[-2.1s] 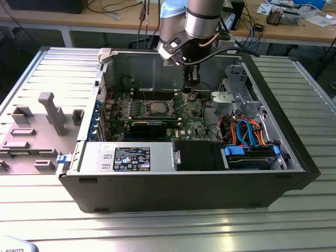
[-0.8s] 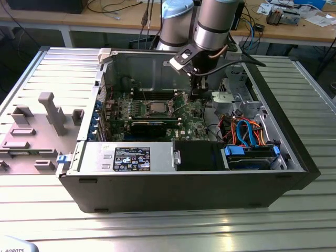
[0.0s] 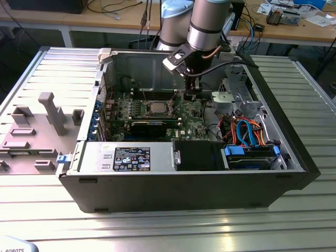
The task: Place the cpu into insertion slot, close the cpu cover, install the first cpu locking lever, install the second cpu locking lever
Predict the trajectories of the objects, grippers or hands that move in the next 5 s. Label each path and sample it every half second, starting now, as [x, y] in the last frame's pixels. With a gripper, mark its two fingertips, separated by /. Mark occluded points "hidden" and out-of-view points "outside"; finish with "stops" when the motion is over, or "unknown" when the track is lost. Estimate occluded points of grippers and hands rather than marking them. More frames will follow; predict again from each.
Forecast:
metal cpu socket cover: [177, 102] [176, 102] [175, 102] [174, 101] [174, 101] [173, 101] [172, 101] [171, 101] stops
gripper: [187, 99]/[187, 99] [185, 99]/[185, 99] [184, 99]/[184, 99] [182, 100]/[182, 99] [181, 100]/[181, 99] [180, 100]/[180, 99] [178, 100]/[178, 99] [177, 99]/[177, 99] [175, 100]/[175, 99] stops

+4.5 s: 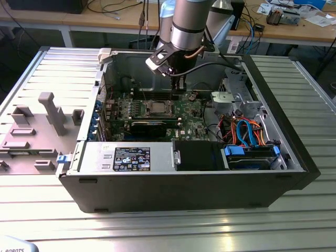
metal cpu socket cover: [169, 101] [169, 101] [169, 101] [168, 101] [167, 101] [166, 102] [164, 103] [162, 105] [159, 107] stops
gripper: [174, 99]/[174, 99] [173, 99]/[173, 99] [172, 99]/[172, 99] [171, 100]/[171, 99] [169, 100]/[169, 100] [168, 101]/[168, 101] [162, 103]/[162, 103] [155, 104]/[155, 104] [152, 105]/[152, 105] stops

